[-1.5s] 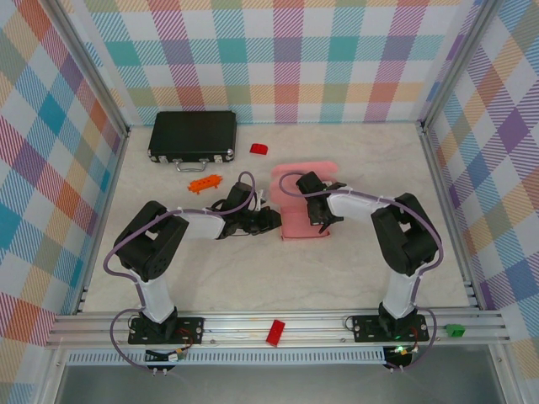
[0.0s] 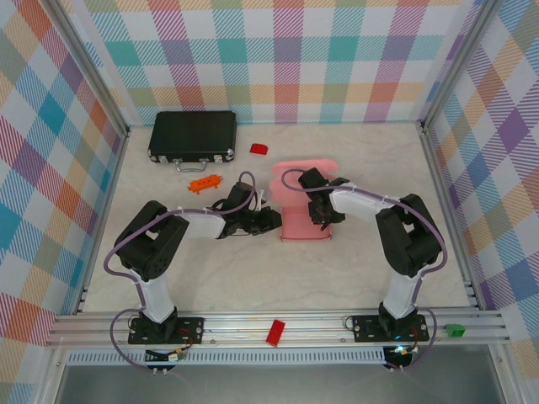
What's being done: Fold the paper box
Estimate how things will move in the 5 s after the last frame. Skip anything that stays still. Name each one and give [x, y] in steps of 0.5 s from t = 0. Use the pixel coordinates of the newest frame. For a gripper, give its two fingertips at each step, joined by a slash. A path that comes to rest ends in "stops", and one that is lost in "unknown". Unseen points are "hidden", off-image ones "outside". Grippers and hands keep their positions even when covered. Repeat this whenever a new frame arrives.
robot's left gripper: [280, 225]/[283, 223] [276, 227]/[285, 224] [260, 219]/[279, 216] [247, 187]/[270, 190] [255, 188]/[272, 191] [262, 183]/[277, 186] [268, 184]/[279, 186] [270, 184]/[279, 185] stops
robot's right gripper: [322, 218]/[332, 217] [324, 223]/[341, 222] [320, 215]/[340, 214] [342, 193]/[359, 194] [333, 187]/[347, 182] [328, 187]/[338, 182] [329, 188]/[336, 184] [330, 187]/[335, 185] [331, 187]/[335, 185] [331, 187]/[334, 185] [328, 186]/[329, 186]

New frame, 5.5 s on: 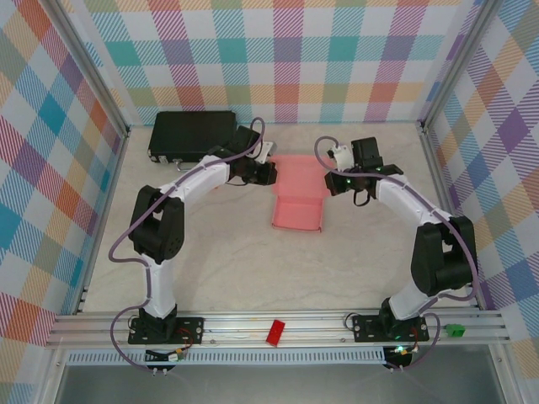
pink paper box: [300, 193] [301, 189] [302, 188] [302, 189] [301, 191] [301, 192] [301, 195] [301, 198] [301, 201] [301, 206] [301, 207]
robot's left gripper: [274, 179]/[275, 179] [276, 175]/[277, 175] [278, 177]/[279, 177] [279, 177]/[280, 177] [277, 179]/[279, 179] [277, 181]/[280, 182] [278, 184]/[279, 184] [278, 187]/[279, 187] [278, 191]/[281, 191] [278, 198]/[281, 199] [278, 202]/[280, 202]
robot's right gripper: [327, 181]/[327, 181] [329, 174]/[330, 174] [330, 177]/[330, 177] [328, 179]/[329, 179] [326, 183]/[326, 183] [324, 183]/[325, 183] [324, 187]/[325, 187] [324, 189]/[325, 189] [325, 193]/[326, 193] [325, 199]/[326, 199] [325, 204]/[326, 204]

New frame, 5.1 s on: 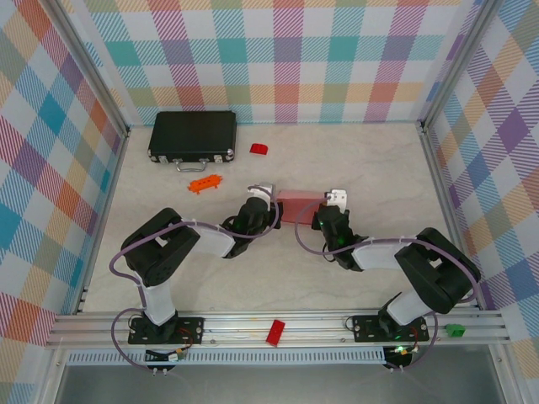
robot's left gripper: [278, 203]/[280, 203] [277, 206]/[279, 206] [275, 208]/[278, 209] [273, 209]/[278, 210] [269, 211]/[277, 213] [264, 214]/[277, 217] [264, 215]/[278, 219] [257, 220]/[274, 225] [242, 214]/[261, 219] [221, 200]/[246, 202] [242, 178]/[265, 179]
robot's right gripper: [325, 205]/[326, 205] [325, 208]/[326, 208] [324, 214]/[328, 214] [323, 215]/[330, 215] [322, 216]/[330, 216] [322, 217]/[330, 217] [320, 219]/[333, 219] [321, 225]/[338, 224] [329, 234]/[348, 236] [355, 233]/[375, 241] [350, 198]/[369, 205]

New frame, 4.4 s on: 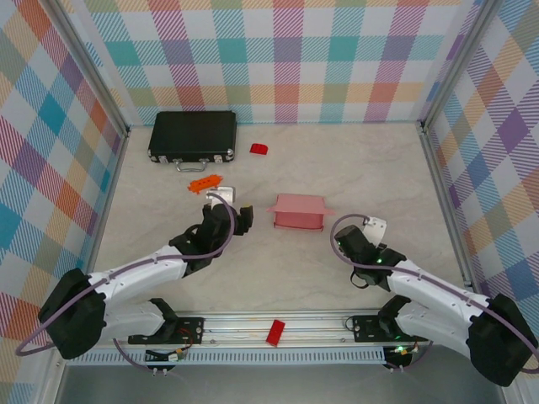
pink paper box: [299, 212] [299, 212] [299, 212] [299, 213] [298, 214] [290, 213] [285, 215] [284, 215] [284, 215] stops
robot's left gripper: [221, 205]/[245, 206] [237, 179]/[261, 180] [260, 189]/[277, 190] [267, 203]/[280, 203] [269, 214]/[278, 214] [269, 222]/[275, 221] [267, 232]/[277, 229] [247, 218]/[268, 217] [249, 202]/[265, 202] [259, 204]/[270, 204] [259, 222]/[268, 221]
robot's right gripper: [351, 237]/[372, 244] [357, 205]/[377, 213] [326, 191]/[343, 194] [320, 210]/[332, 212] [317, 216]/[326, 217] [308, 206]/[314, 206] [295, 198]/[304, 197] [310, 182]/[324, 183] [306, 221]/[318, 225] [295, 218]/[304, 222] [289, 207]/[298, 211]

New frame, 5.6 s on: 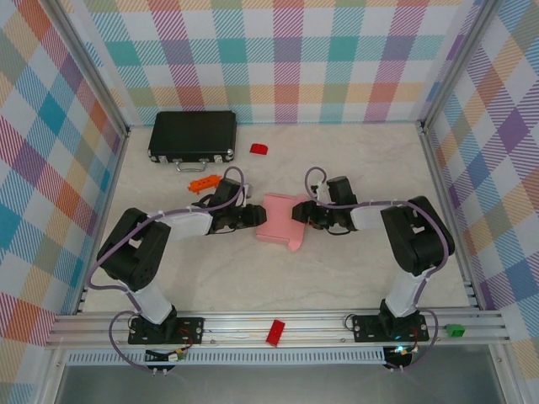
pink paper box: [281, 220] [282, 221] [281, 215] [278, 210] [275, 210] [272, 210] [272, 210] stops
robot's left gripper: [255, 219]/[264, 217] [259, 218]/[265, 217] [261, 216]/[266, 214] [260, 214]/[265, 212] [260, 216]/[266, 213] [244, 216]/[253, 211] [234, 196]/[251, 192] [240, 197]/[259, 195] [248, 196]/[268, 198] [251, 197]/[275, 199] [258, 196]/[284, 203]
robot's right gripper: [290, 216]/[299, 220] [291, 219]/[296, 222] [287, 211]/[292, 214] [281, 200]/[286, 202] [275, 195]/[281, 197] [276, 184]/[284, 186] [280, 188]/[288, 190] [276, 199]/[284, 203] [274, 202]/[282, 205] [280, 193]/[290, 196] [317, 195]/[328, 201]

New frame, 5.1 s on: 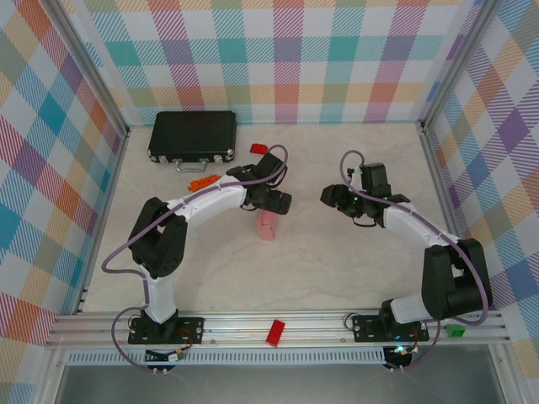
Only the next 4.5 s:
pink paper box: [268, 212] [273, 215] [279, 218] [284, 221] stops
robot's left gripper: [258, 198]/[282, 206] [265, 203]/[277, 210] [279, 207]/[286, 219] [288, 210]/[288, 225] [293, 202]/[290, 226] [282, 171]/[290, 200] [226, 177]/[250, 182] [240, 200]/[257, 202] [248, 199]/[264, 202] [253, 204]/[266, 207]
robot's right gripper: [322, 197]/[333, 203] [327, 200]/[338, 206] [335, 202]/[347, 208] [337, 206]/[349, 212] [337, 207]/[350, 214] [334, 196]/[349, 197] [327, 191]/[339, 189] [314, 207]/[325, 205] [312, 208]/[323, 205] [312, 209]/[321, 207]

